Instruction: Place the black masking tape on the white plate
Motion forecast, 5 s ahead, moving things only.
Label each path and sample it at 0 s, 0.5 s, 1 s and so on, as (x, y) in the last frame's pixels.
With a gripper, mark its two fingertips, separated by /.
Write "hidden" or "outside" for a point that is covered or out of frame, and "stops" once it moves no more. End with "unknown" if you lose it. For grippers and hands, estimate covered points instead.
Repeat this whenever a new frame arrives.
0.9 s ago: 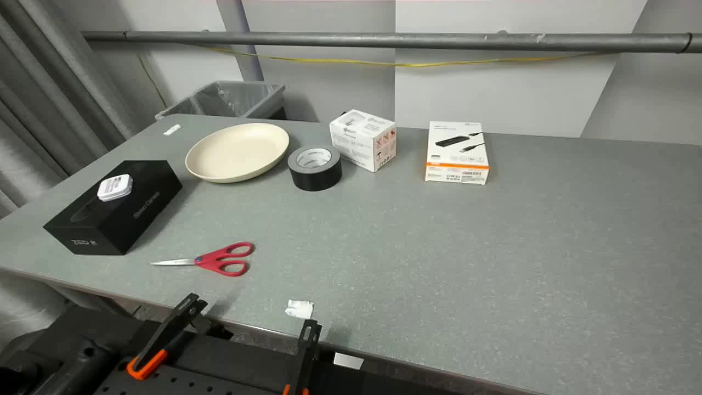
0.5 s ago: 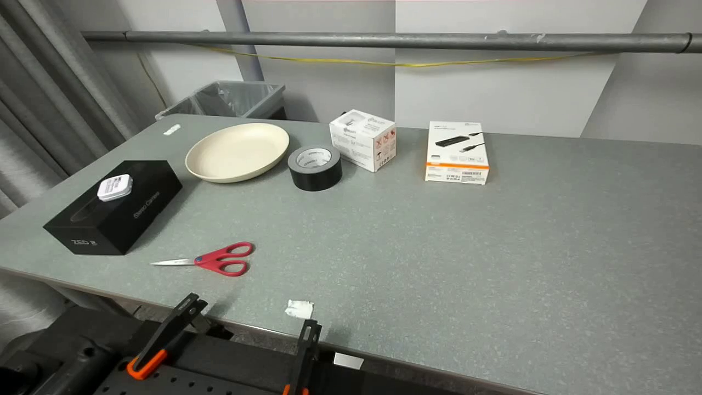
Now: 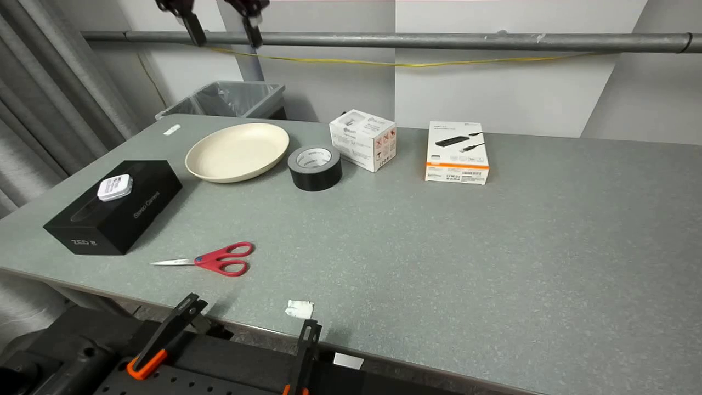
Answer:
black tape roll: (315, 168) (315, 168) (315, 168) (315, 168) (315, 168) (315, 168) (318, 165) (313, 148) (261, 115) (232, 133) (234, 140)
robot gripper: (202, 45)/(256, 46) (236, 98)/(283, 100) (251, 117)/(294, 119) (265, 132)/(304, 136) (279, 148)/(314, 154) (290, 155)/(315, 160) (298, 158)/(311, 161) (295, 143)/(302, 144) (240, 111)/(249, 112) (211, 128)/(220, 129) (202, 128)/(220, 129)

